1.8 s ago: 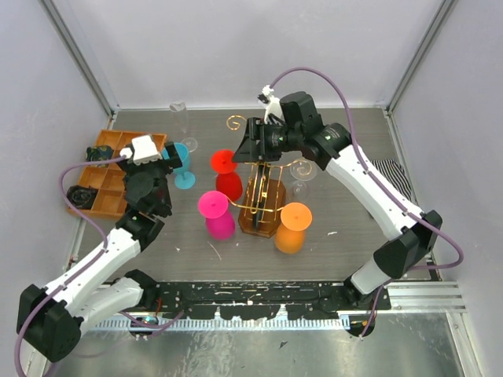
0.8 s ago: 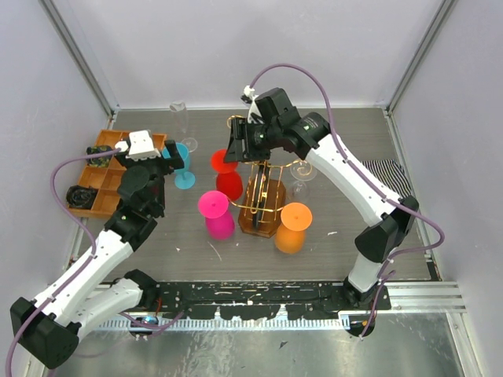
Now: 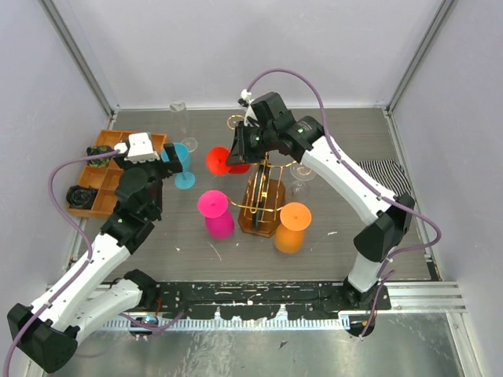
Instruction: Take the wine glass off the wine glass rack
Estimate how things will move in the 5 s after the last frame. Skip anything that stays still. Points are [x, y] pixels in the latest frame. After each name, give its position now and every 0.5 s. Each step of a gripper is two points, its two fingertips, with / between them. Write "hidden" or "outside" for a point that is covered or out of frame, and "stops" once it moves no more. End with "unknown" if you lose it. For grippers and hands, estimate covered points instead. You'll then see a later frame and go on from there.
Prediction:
red wine glass: [229, 162] [240, 156] [231, 152] [236, 148] [242, 152] [237, 132] [240, 118] [273, 104] [338, 68] [386, 65] [389, 91]
pink wine glass: [216, 214] [215, 201] [215, 200] [213, 196] [215, 194] [214, 191] [213, 188] [215, 183] [221, 172] [220, 174] [215, 174]
orange wine glass: [292, 228] [286, 228] [285, 227] [282, 226] [281, 227] [277, 225] [274, 224] [272, 223] [266, 221] [266, 221] [261, 223]
clear wine glass: [301, 181] [303, 183] [302, 183] [301, 183] [303, 185] [302, 184] [301, 184] [302, 186] [302, 191] [302, 190] [298, 192]
gold wire rack with wooden base: [263, 187] [268, 182] [268, 181] [268, 181] [270, 180] [270, 177] [270, 175] [272, 173] stops
robot's left gripper: [139, 149]/[171, 144] [140, 148]/[173, 143] [141, 150]/[174, 146] [140, 150]/[172, 146] [143, 143]/[176, 138] [148, 139]/[181, 135] [163, 110]/[195, 104] [191, 102]/[218, 97] [193, 104]/[220, 98] [188, 114]/[213, 108] [191, 119]/[215, 112]
robot's right gripper: [229, 162]/[231, 162] [238, 152]/[238, 153] [231, 142]/[231, 143] [238, 136]/[238, 137] [247, 148]/[248, 148] [244, 145]/[244, 145] [245, 118]/[246, 118] [259, 131]/[259, 131] [320, 85]/[320, 85] [364, 90]/[365, 90] [360, 114]/[360, 114]

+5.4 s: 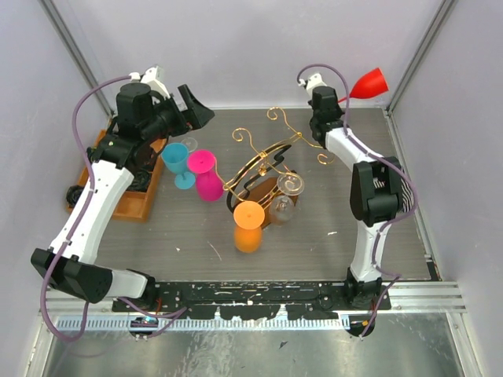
red wine glass: [362, 89] [385, 92] [393, 108] [384, 115] [375, 121] [371, 137] [369, 149] [369, 149] [369, 149] [369, 149] [383, 122]
robot's right gripper: [337, 106]/[338, 106] [358, 105]/[358, 105] [362, 122]/[363, 122] [364, 133]/[364, 133] [345, 137]/[351, 132] [342, 137]/[353, 129] [341, 138]/[354, 133] [352, 132]/[371, 132] [359, 134]/[372, 145] [360, 153]/[368, 167] [366, 158]/[369, 162]

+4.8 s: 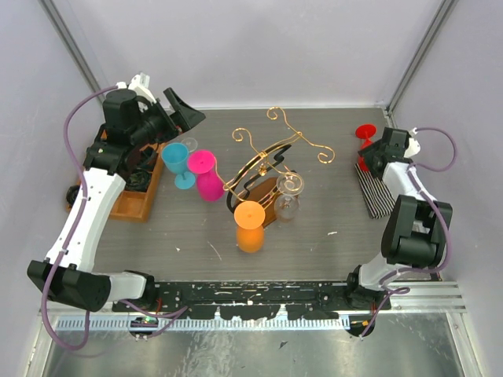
red wine glass: [369, 149] [397, 94] [379, 104] [352, 129] [341, 148] [346, 148] [344, 155] [343, 153] [329, 140] hidden hidden
robot's left gripper: [182, 126]/[203, 115] [183, 127]/[204, 115] [183, 127]/[204, 115] [184, 133]/[204, 121] [184, 134]/[204, 122] [184, 136]/[204, 124] [178, 136]/[198, 123] [176, 139]/[196, 126] [174, 138]/[195, 126] [171, 140]/[193, 127] [164, 146]/[187, 134]
robot's right gripper: [363, 155]/[370, 167] [379, 120]/[379, 120] [376, 85]/[376, 85] [346, 130]/[347, 131] [335, 145]/[335, 145] [338, 143]/[339, 143] [336, 149]/[336, 150] [335, 145]/[336, 146] [327, 121]/[344, 139] [329, 87]/[347, 106] [321, 138]/[331, 142]

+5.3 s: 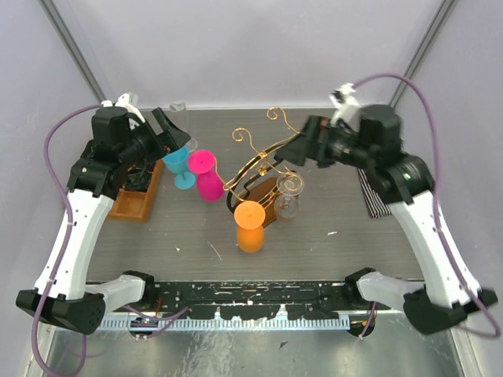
pink wine glass: [206, 175] [206, 175] [206, 175] [207, 175] [198, 172] [201, 165] [201, 170] [186, 186] [183, 193] [189, 197] [175, 213]
clear wine glass: [288, 196] [288, 197] [288, 197] [288, 196] [288, 196] [287, 195] [283, 191] [276, 185] [272, 181] stops
gold wire rack with wooden base: [265, 171] [265, 171] [265, 171] [265, 171] [264, 171] [262, 171] [254, 172] [244, 176] stops
robot's left gripper: [164, 147]/[188, 135] [167, 160]/[189, 150] [179, 168]/[197, 157] [191, 162]/[197, 158] [195, 158]/[195, 158] [194, 154]/[194, 154] [201, 149]/[201, 149] [178, 182]/[178, 182] [182, 182]/[182, 182] [189, 183]/[189, 183] [178, 210]/[178, 210]
robot's right gripper: [276, 150]/[297, 151] [251, 136]/[280, 133] [251, 139]/[279, 137] [253, 138]/[281, 136] [255, 139]/[283, 137] [255, 141]/[283, 139] [256, 140]/[285, 138] [256, 140]/[285, 138] [250, 144]/[277, 141] [244, 150]/[271, 147] [224, 152]/[247, 144]

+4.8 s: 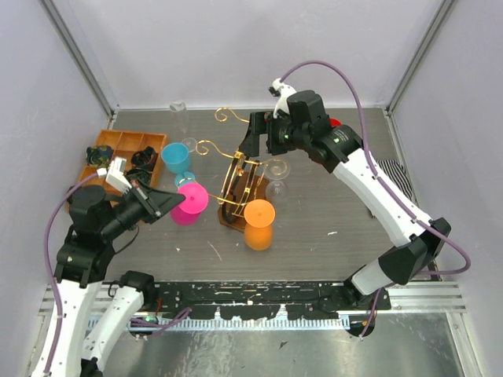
pink wine glass: [189, 204] [160, 223] [149, 226] [148, 225] [158, 213] [172, 196] [185, 179] [185, 175] [180, 167] [178, 166] [184, 157]
orange wine glass: [259, 225] [259, 225] [258, 223] [260, 197] [262, 182] [263, 176] [264, 170] stops
clear wine glass: [276, 181] [276, 181] [275, 178] [280, 157] hidden hidden hidden hidden [292, 140] stops
gold wire rack with wooden base: [243, 176] [243, 176] [243, 174] [253, 150] [260, 137] [263, 132] [266, 128] stops
robot's left gripper: [183, 195]/[183, 195] [167, 216]/[167, 216] [155, 211]/[155, 211] [155, 211]/[155, 211] [155, 207]/[155, 207] [170, 195]/[170, 195] [185, 186]/[185, 186] [188, 191]/[188, 191] [188, 190]/[188, 190] [176, 179]/[192, 200] [154, 179]/[179, 201]
robot's right gripper: [240, 148]/[266, 144] [216, 168]/[235, 160] [208, 185]/[227, 179] [209, 159]/[230, 155] [220, 135]/[242, 129] [206, 144]/[230, 137] [193, 162]/[213, 170] [179, 156]/[198, 176] [167, 154]/[181, 173] [166, 153]/[178, 172] [170, 148]/[188, 155]

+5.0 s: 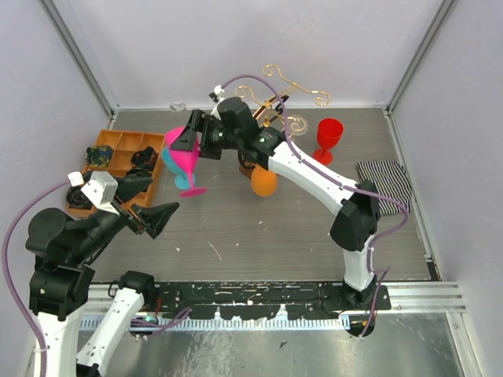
pink wine glass: [184, 156] [196, 178] [198, 176] [186, 181] [186, 175] [185, 176] [184, 176] [185, 181] [188, 187] stops
robot's left gripper: [154, 179]/[178, 200] [165, 189]/[182, 200] [177, 224]/[187, 228] [178, 218]/[189, 219] [177, 204]/[189, 204] [184, 198]/[194, 199] [184, 200]/[196, 200] [165, 204]/[181, 201] [147, 197]/[165, 193] [133, 195]/[154, 189] [131, 198]/[153, 191]
robot's right gripper: [171, 149]/[190, 154] [187, 185]/[208, 175] [185, 174]/[207, 163] [172, 181]/[194, 168] [171, 175]/[194, 163] [170, 176]/[193, 163] [168, 178]/[191, 164] [171, 184]/[193, 170] [180, 192]/[201, 179] [179, 191]/[200, 179] [177, 193]/[198, 182]

